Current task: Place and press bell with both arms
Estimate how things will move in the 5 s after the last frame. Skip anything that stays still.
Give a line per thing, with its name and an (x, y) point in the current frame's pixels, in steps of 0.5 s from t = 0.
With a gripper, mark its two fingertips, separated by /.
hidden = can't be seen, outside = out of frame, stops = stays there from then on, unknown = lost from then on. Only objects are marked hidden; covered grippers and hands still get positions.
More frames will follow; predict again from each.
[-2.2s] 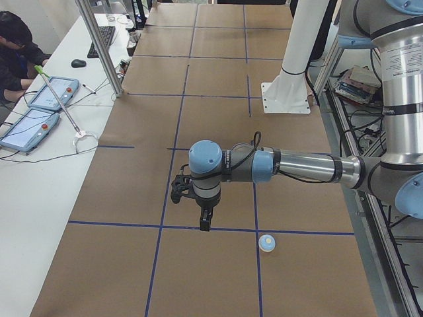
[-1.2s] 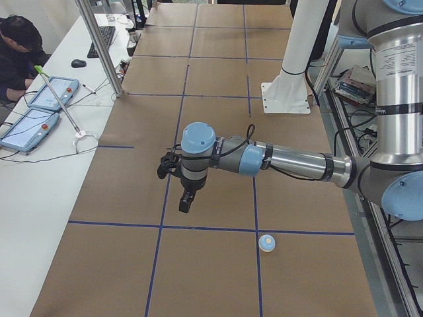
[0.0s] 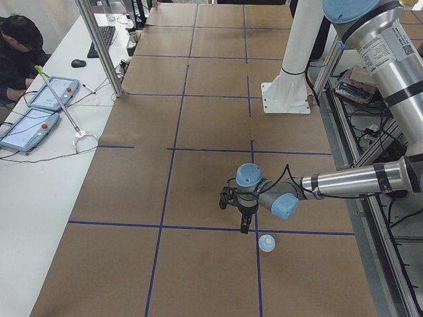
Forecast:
small blue and white bell: (266, 243) (266, 243) (266, 243) (266, 243) (266, 243) (262, 236) (252, 222) (224, 179) (204, 135) (200, 111) (198, 99)
robot's left gripper: (245, 231)/(249, 212) (260, 245)/(264, 225) (265, 253)/(270, 233) (264, 254)/(270, 234) (265, 254)/(269, 236) (265, 250)/(269, 237) (251, 229)/(255, 216) (225, 191)/(228, 179) (202, 141)/(203, 131) (205, 107)/(204, 99) (199, 94)/(198, 87)

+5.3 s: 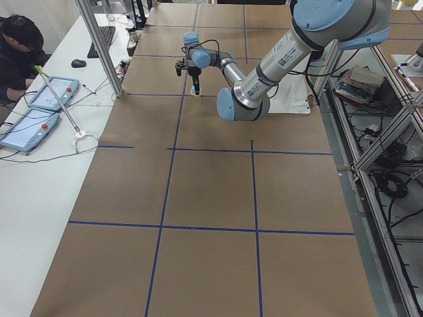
robot's left gripper: (198, 95)/(197, 89) (198, 96)/(197, 88) (193, 95)/(193, 86) (184, 108)/(186, 97) (181, 128)/(186, 115) (178, 163)/(186, 147) (182, 206)/(191, 186) (183, 209)/(192, 188) (186, 209)/(194, 187) stops
robot's right gripper: (219, 1)/outside (219, 1)/outside (218, 0)/outside (214, 2)/outside (204, 14)/(203, 9) (201, 36)/(200, 30) (199, 59)/(201, 52) (188, 81)/(190, 75) (188, 85)/(188, 85) stops

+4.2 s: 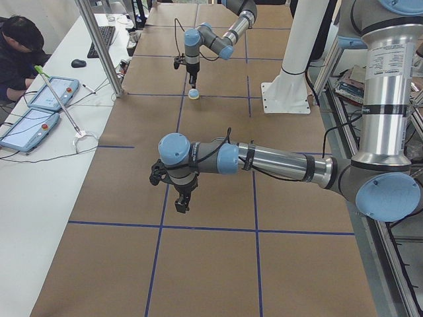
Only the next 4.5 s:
robot's left gripper: (187, 208)/(195, 187) (187, 208)/(195, 187) (187, 209)/(195, 187) (188, 210)/(196, 188) (197, 220)/(204, 198) (200, 239)/(204, 214) (201, 246)/(203, 220) (199, 235)/(201, 212) (199, 231)/(202, 208) (199, 231)/(202, 208)
robot's right gripper: (188, 85)/(188, 85) (188, 86)/(188, 86) (188, 87)/(188, 87) (185, 82)/(185, 81) (174, 69)/(177, 62) (175, 43)/(176, 36) (194, 21)/(192, 14) (210, 5)/outside (216, 2)/outside (216, 2)/outside

